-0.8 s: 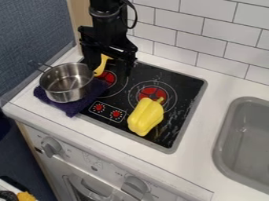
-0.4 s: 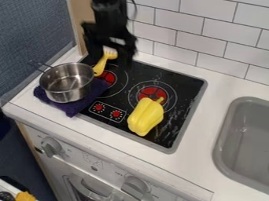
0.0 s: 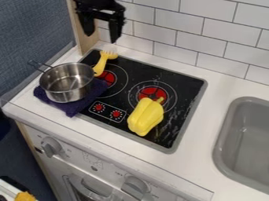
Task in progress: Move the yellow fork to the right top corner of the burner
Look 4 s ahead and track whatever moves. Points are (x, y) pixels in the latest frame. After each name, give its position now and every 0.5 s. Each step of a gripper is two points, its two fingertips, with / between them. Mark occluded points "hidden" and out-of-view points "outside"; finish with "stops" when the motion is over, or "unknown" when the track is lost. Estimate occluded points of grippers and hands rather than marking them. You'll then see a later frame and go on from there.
yellow fork-like brush: (104, 61) (103, 61) (103, 61) (103, 62) (109, 44) (162, 58) (180, 75) (184, 85) (184, 86)
black robot gripper: (89, 35)/(114, 42) (89, 55)/(112, 61) (91, 66)/(111, 71) (95, 65)/(109, 69) (103, 45)/(115, 48) (156, 60)/(169, 64) (173, 78)/(187, 82) (175, 88)/(197, 96) (176, 74)/(206, 83)

